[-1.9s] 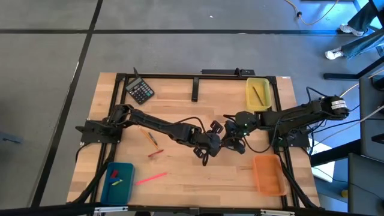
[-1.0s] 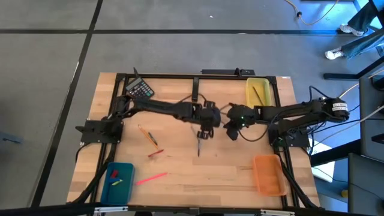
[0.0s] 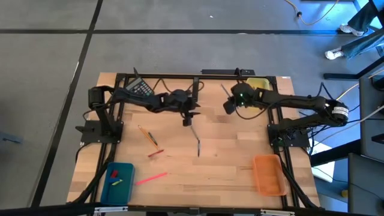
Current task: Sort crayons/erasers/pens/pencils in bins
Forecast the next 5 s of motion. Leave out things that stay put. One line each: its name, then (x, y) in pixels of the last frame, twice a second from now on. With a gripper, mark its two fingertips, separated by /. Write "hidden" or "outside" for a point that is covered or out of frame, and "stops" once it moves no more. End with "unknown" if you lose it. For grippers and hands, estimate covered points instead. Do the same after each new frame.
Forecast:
grey pen: (227, 93) hidden hidden hidden hidden hidden hidden (256, 96) stops
robot's left gripper: (200, 107)/(201, 113) (199, 106)/(199, 112) (197, 105)/(197, 111) (197, 105)/(198, 111) (197, 105)/(198, 111) (197, 105)/(198, 110) (195, 102)/(196, 108) (192, 103)/(192, 108) (185, 98)/(187, 103) (175, 126)/(176, 132) (146, 136)/(149, 142)
robot's right gripper: (228, 99)/(229, 98) (247, 88)/(248, 87) (259, 92)/(260, 92) (262, 92)/(263, 91) (260, 93)/(262, 93) (258, 93)/(263, 92) (243, 83)/(248, 81) (226, 84)/(230, 80) (217, 93)/(219, 88) (212, 104)/(213, 99) (207, 118)/(208, 113)

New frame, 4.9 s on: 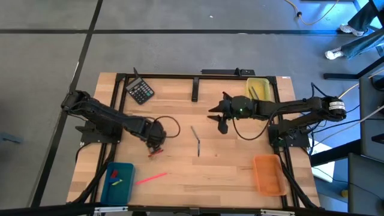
orange pencil: hidden (148, 137) (149, 138) (149, 139) (149, 138) hidden hidden hidden (203, 111) (204, 110) (237, 89)
red crayon: (156, 153) (156, 153) (156, 154) (156, 155) (157, 159) stops
dark green crayon: hidden (153, 139) (155, 138) (158, 136) (165, 130) (171, 120) (175, 113) hidden hidden hidden hidden
robot's left gripper: (151, 135)/(154, 141) (144, 135)/(144, 141) (144, 131)/(144, 136) (149, 131)/(149, 137) (149, 134)/(149, 135) (158, 131)/(158, 132) (179, 122)/(179, 122) (197, 118)/(197, 119) (199, 116)/(199, 116) (199, 117)/(199, 119) (191, 118)/(193, 123)
robot's right gripper: (208, 117)/(209, 111) (205, 114)/(206, 109) (206, 115)/(207, 110) (206, 116)/(207, 110) (206, 116)/(207, 110) (207, 111)/(209, 105) (210, 114)/(211, 109) (211, 117)/(210, 109) (200, 117)/(199, 110) (199, 114)/(198, 113) (232, 96)/(233, 95)

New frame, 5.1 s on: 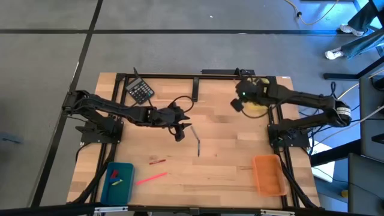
orange pencil: (245, 83) hidden (254, 92) stops
pink pen: (151, 178) (151, 178) (151, 178) (151, 178) (151, 178) (151, 178) (150, 175) (156, 169) (176, 150) (190, 133) (195, 129)
red crayon: (157, 162) (157, 162) (157, 162) (157, 162) (157, 162) (157, 162) (157, 162) (157, 154) (151, 121) (143, 108) (142, 105)
robot's left gripper: (190, 119)/(192, 124) (189, 120)/(190, 125) (189, 122)/(190, 127) (187, 124)/(188, 129) (165, 155)/(166, 160) (154, 174)/(154, 179) (151, 172)/(152, 174) (162, 163)/(162, 163) (182, 146)/(182, 147) (193, 130)/(193, 130) (198, 126)/(198, 126)
robot's right gripper: (240, 93)/(240, 92) (257, 85)/(258, 84) (258, 93)/(260, 92) (254, 90)/(260, 87) (230, 96)/(235, 92) (223, 108)/(227, 103) (223, 109)/(227, 105) (223, 109)/(227, 105) (211, 118)/(214, 113) (203, 128)/(203, 122) (197, 129)/(197, 122)

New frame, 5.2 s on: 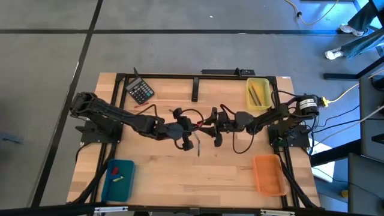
pink pen: (196, 129) (197, 130) (200, 131) (209, 115) (236, 99) (255, 91) (258, 95) stops
robot's left gripper: (198, 127)/(198, 127) (199, 131)/(199, 131) (199, 133)/(199, 133) (191, 126)/(192, 131) (183, 123)/(185, 127) (183, 124)/(185, 128) (183, 124)/(185, 128) (176, 122)/(178, 126) (157, 110)/(161, 113) (143, 110)/(148, 113) (143, 109)/(148, 113)
robot's right gripper: (197, 128)/(197, 123) (198, 130)/(198, 126) (198, 129)/(198, 128) (208, 111)/(208, 111) (250, 79)/(252, 78) (256, 82)/(257, 81) (252, 86)/(257, 84) (245, 81)/(249, 79) (225, 90)/(228, 86) (220, 94)/(223, 91) (211, 107)/(213, 103)

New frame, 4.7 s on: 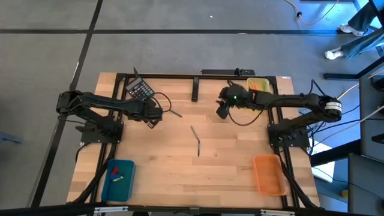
red crayon: hidden hidden hidden hidden hidden hidden hidden hidden (183, 118) (188, 126) (191, 132)
robot's left gripper: (143, 110)/(148, 114) (138, 112)/(143, 115) (138, 109)/(142, 112) (136, 106)/(141, 109) (136, 107)/(141, 110) (140, 110)/(142, 112) (141, 111)/(141, 111) (153, 113)/(154, 113) (184, 124)/(184, 125) (191, 132)/(191, 133) (190, 137)/(190, 137)
robot's right gripper: (216, 101)/(219, 98) (211, 106)/(213, 102) (212, 105)/(214, 101) (212, 106)/(214, 102) (213, 107)/(215, 102) (212, 111)/(213, 107) (219, 123)/(221, 119) (209, 123)/(210, 119) (198, 130)/(198, 126) (193, 134)/(193, 128) (193, 134)/(192, 130)

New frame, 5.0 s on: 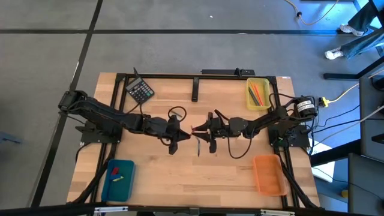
red crayon: (191, 132) (193, 133) (193, 133) (213, 137) (232, 141) (245, 156) hidden hidden hidden hidden (268, 175)
robot's left gripper: (190, 137)/(190, 137) (190, 138)/(190, 139) (191, 138)/(191, 138) (187, 130)/(188, 135) (180, 118)/(182, 123) (178, 112)/(179, 117) (178, 113)/(179, 118) (176, 114)/(177, 119) (175, 114)/(177, 118) (175, 110)/(176, 115) (173, 114)/(174, 117)
robot's right gripper: (193, 134)/(192, 130) (191, 136)/(191, 132) (190, 135)/(190, 134) (197, 128)/(198, 127) (229, 139)/(230, 137) (238, 159)/(239, 157) (264, 170)/(265, 169) (267, 172)/(269, 170) (265, 163)/(269, 160) (252, 153)/(255, 150) (250, 152)/(253, 149)

